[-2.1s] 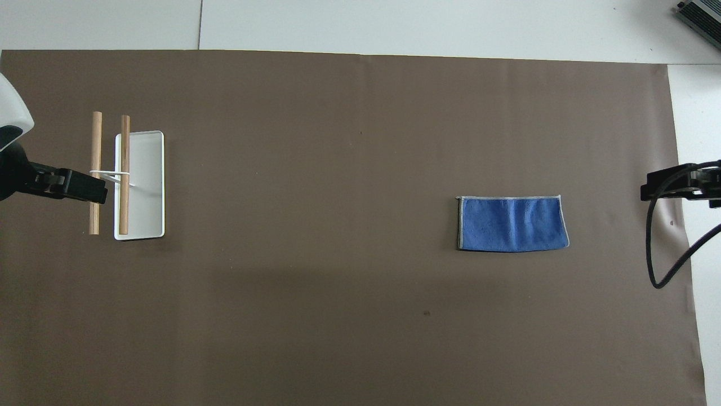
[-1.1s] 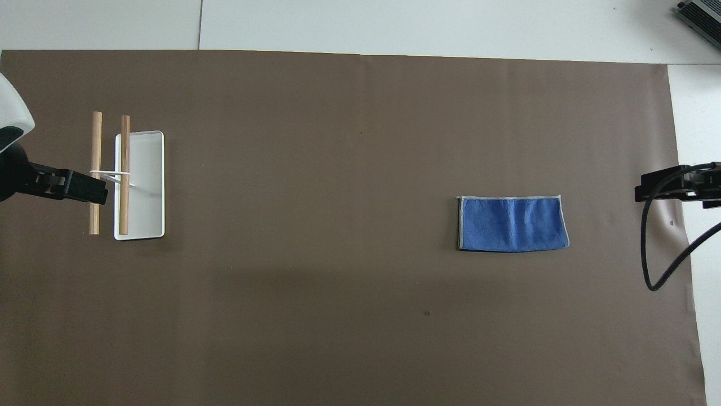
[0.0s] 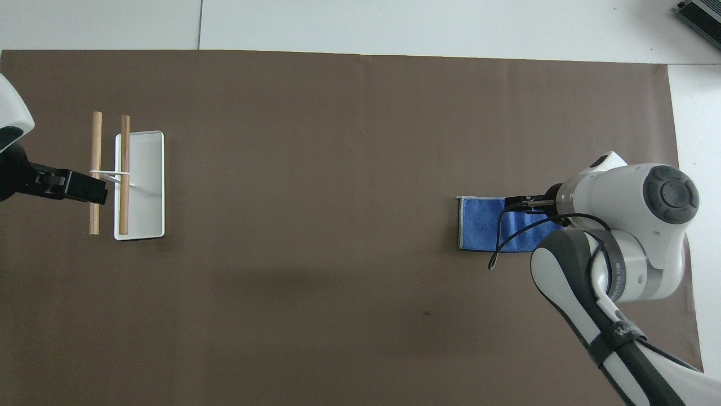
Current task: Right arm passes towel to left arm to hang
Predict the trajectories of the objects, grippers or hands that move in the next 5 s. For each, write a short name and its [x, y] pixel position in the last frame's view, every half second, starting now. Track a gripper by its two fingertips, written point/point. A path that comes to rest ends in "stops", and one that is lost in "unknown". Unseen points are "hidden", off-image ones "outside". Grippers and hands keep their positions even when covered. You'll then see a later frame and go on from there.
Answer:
blue towel: [513, 223] [513, 223] [513, 223] [512, 221] [504, 215] [487, 198] [435, 185] [384, 181] [354, 182] stops
robot's left gripper: [101, 195]/[37, 187] [101, 196]/[37, 187] [101, 196]/[37, 187] [101, 196]/[37, 187] [101, 196]/[37, 187] [101, 196]/[37, 187] [118, 194]/[55, 188] [205, 170]/[157, 192] [281, 161]/[249, 204] [326, 168]/[311, 221] [321, 164]/[321, 194]
robot's right gripper: [553, 206]/[511, 205] [541, 212]/[503, 213] [539, 218]/[502, 221] [527, 217]/[507, 218] [509, 213]/[506, 213] [499, 193]/[495, 193] [448, 179]/[445, 178] [402, 169]/[401, 167] [371, 173]/[370, 171] stops

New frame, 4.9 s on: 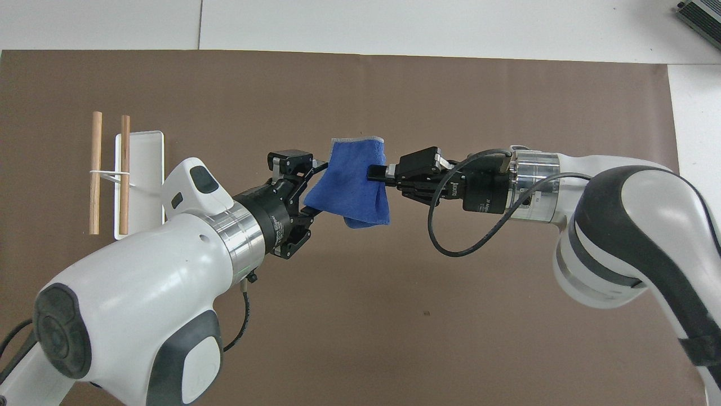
blue towel: [351, 184] [354, 180] [344, 172] [260, 185] [210, 145] [155, 137] [120, 148] [99, 155] [101, 158] [118, 158] [118, 158]
robot's left gripper: [322, 162]/[321, 201] [317, 174]/[317, 175] [303, 166]/[303, 168] [254, 144]/[254, 145] [172, 118]/[173, 119] [120, 112]/[121, 113] [54, 127]/[55, 128] [12, 149]/[13, 150] [3, 152]/[17, 166] outside/[25, 177] [76, 131]/[86, 181]
robot's right gripper: [371, 175]/[370, 173] [371, 175]/[370, 173] [372, 173]/[370, 167] [405, 181]/[381, 165] [480, 169]/[440, 165] [550, 170]/[501, 169] [606, 174]/[551, 171] [695, 193]/[629, 184] [694, 200]/[628, 193] [693, 206]/[628, 198] [694, 210]/[629, 202]

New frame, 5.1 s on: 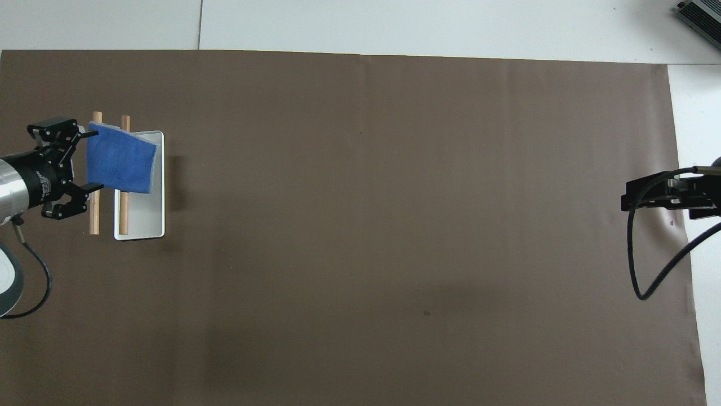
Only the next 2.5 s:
robot's left gripper: [95, 132]/[100, 181] [194, 164]/[161, 198] [173, 160]/[118, 168] [133, 149]/[70, 142] [116, 191]/[54, 177] [87, 189]/[24, 180]

